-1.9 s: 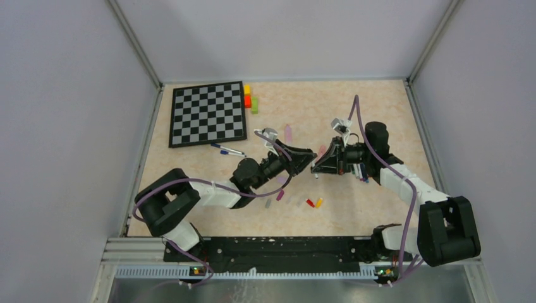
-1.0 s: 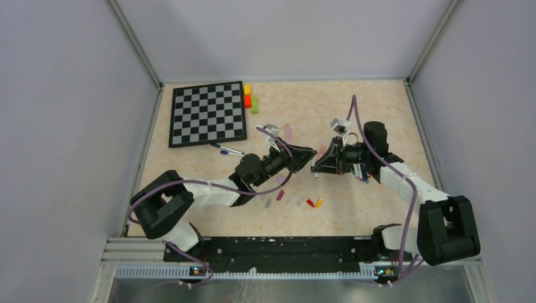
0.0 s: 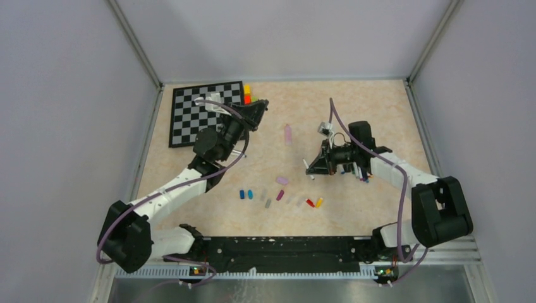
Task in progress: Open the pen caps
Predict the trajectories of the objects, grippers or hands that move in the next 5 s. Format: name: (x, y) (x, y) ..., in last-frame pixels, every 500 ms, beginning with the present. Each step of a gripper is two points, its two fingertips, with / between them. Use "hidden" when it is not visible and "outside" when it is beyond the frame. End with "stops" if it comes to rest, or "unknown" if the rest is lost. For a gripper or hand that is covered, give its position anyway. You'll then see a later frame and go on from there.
white marker with black tip: (308, 169) (306, 148) (303, 135) (297, 134) (293, 135) stops
black pen cap: (266, 108) (271, 159) (274, 191) (276, 194) (290, 201) (300, 191) (297, 187) (295, 183) stops
robot's left gripper: (266, 100)/(266, 100) (279, 177)/(279, 177) (277, 184)/(277, 184) (276, 186)/(276, 186) (293, 197)/(293, 197) (306, 187)/(306, 187) (295, 180)/(297, 180) (291, 178)/(298, 179) (262, 159)/(282, 161) (225, 160)/(243, 148) (228, 159)/(237, 151)
robot's right gripper: (306, 170)/(306, 170) (310, 150)/(311, 149) (299, 137)/(300, 137) (297, 135)/(301, 135) (319, 136)/(322, 133) (329, 143)/(332, 140) stops

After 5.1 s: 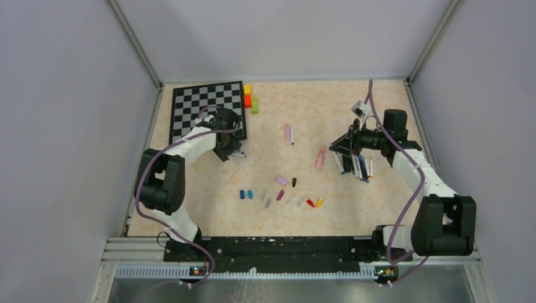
white marker with blue tip: (234, 154) (234, 154) (234, 154) (234, 154) (232, 158) (230, 164) (265, 162) (300, 156) (308, 154) (309, 156) (310, 160)
blue pen cap: hidden hidden hidden hidden hidden hidden (263, 151) (297, 144) (304, 142) (307, 143) (306, 148)
robot's left gripper: (229, 158)/(237, 151) (230, 155)/(237, 150) (231, 156)/(236, 152) (232, 158)/(236, 155) (233, 160)/(233, 160) (231, 167)/(231, 167) (265, 163)/(265, 163) (302, 156)/(302, 156) (309, 155)/(309, 155) (310, 154)/(313, 156) (284, 140)/(297, 152)
robot's right gripper: (330, 147)/(332, 144) (330, 148)/(332, 145) (330, 148)/(332, 145) (330, 148)/(332, 145) (330, 148)/(332, 145) (329, 150)/(331, 147) (319, 169)/(318, 158) (310, 169)/(310, 158) (308, 168)/(308, 161) (307, 166)/(307, 165) (309, 171)/(309, 170)

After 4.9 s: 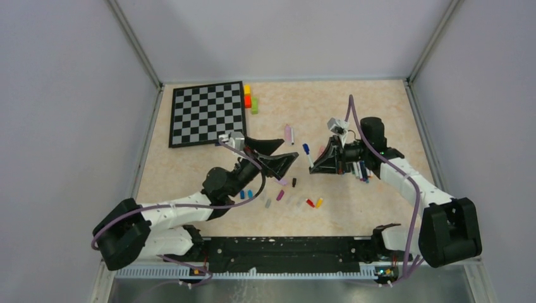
white marker with blue tip: (310, 160) (310, 161) (310, 161) (310, 161) (310, 165) (309, 170) (313, 156) (307, 140) (299, 137) (295, 138) (295, 138)
robot's left gripper: (284, 140)/(297, 152) (297, 145)/(308, 152) (308, 144)/(313, 147) (312, 148)/(312, 148) (314, 149)/(314, 149) (282, 94)/(282, 94) (277, 116)/(277, 116) (275, 152)/(275, 152) (275, 161)/(275, 161) (287, 177)/(287, 177) (304, 188)/(305, 188)
robot's right gripper: (309, 170)/(309, 169) (309, 171)/(309, 171) (308, 171)/(308, 171) (309, 175)/(308, 167) (307, 165)/(306, 162) (303, 170)/(303, 169) (309, 156)/(309, 155) (303, 136)/(304, 137) (297, 136)/(301, 136) (307, 138)/(310, 136) (328, 159)/(330, 157)

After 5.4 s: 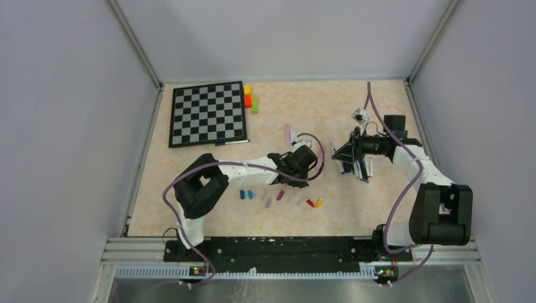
robot's left gripper: (303, 184)/(304, 184) (299, 185)/(304, 185) (302, 183)/(307, 184) (302, 183)/(308, 184) (303, 180)/(314, 183) (304, 177)/(315, 180) (279, 165)/(293, 169) (255, 161)/(271, 164) (250, 164)/(266, 166) (247, 167)/(264, 169) (247, 167)/(264, 168)
robot's right gripper: (332, 156)/(334, 154) (332, 157)/(334, 155) (332, 158)/(334, 155) (328, 162)/(330, 160) (321, 169)/(322, 167) (319, 170)/(320, 169) (323, 176)/(325, 173) (321, 190)/(322, 185) (318, 193)/(318, 188) (303, 184)/(303, 182) (301, 185)/(302, 182)

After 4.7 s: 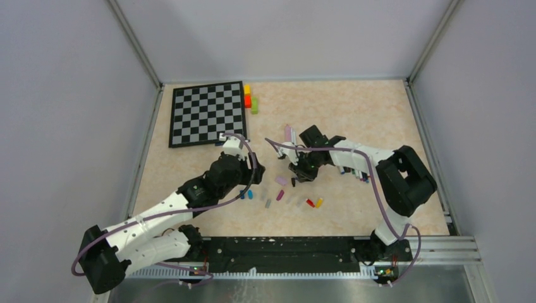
long white pen with navy cap: (232, 142) (232, 142) (232, 142) hidden hidden hidden (232, 142) (232, 142) (231, 144) (229, 150) (224, 154)
robot's left gripper: (247, 167)/(264, 168) (247, 167)/(264, 168) (248, 166)/(264, 165) (246, 159)/(259, 150) (240, 150)/(252, 140) (240, 149)/(252, 140) (239, 150)/(252, 141) (236, 148)/(250, 138) (235, 149)/(247, 140) (232, 156)/(240, 149) (225, 163)/(229, 160)
robot's right gripper: (299, 181)/(300, 178) (302, 188)/(305, 179) (306, 180)/(309, 169) (311, 178)/(313, 167) stops

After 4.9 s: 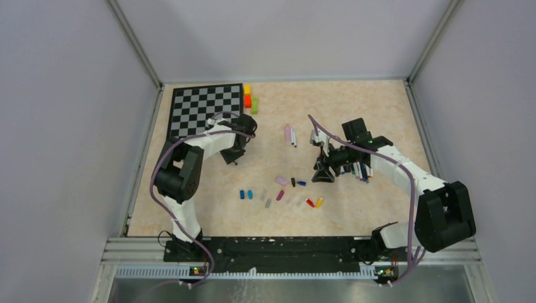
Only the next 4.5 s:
long white pen with navy cap: (225, 153) (217, 160) (218, 162) (269, 152) (304, 150) (319, 151) (321, 151) (322, 151) (322, 154) (322, 163)
robot's left gripper: (226, 162)/(231, 159) (219, 164)/(219, 164) (220, 166)/(220, 166) (268, 150)/(268, 150) (308, 158)/(308, 158) (319, 158)/(319, 158) (321, 159)/(321, 159) (322, 159)/(322, 159) (322, 158)/(325, 160) (294, 145)/(308, 158)
robot's right gripper: (312, 179)/(314, 169) (313, 179)/(315, 168) (316, 179)/(317, 169) (320, 172)/(321, 160) (321, 160)/(321, 150) (319, 153)/(321, 149) (321, 150)/(323, 147) (320, 150)/(321, 148) (320, 149)/(320, 149) (320, 162)/(320, 161)

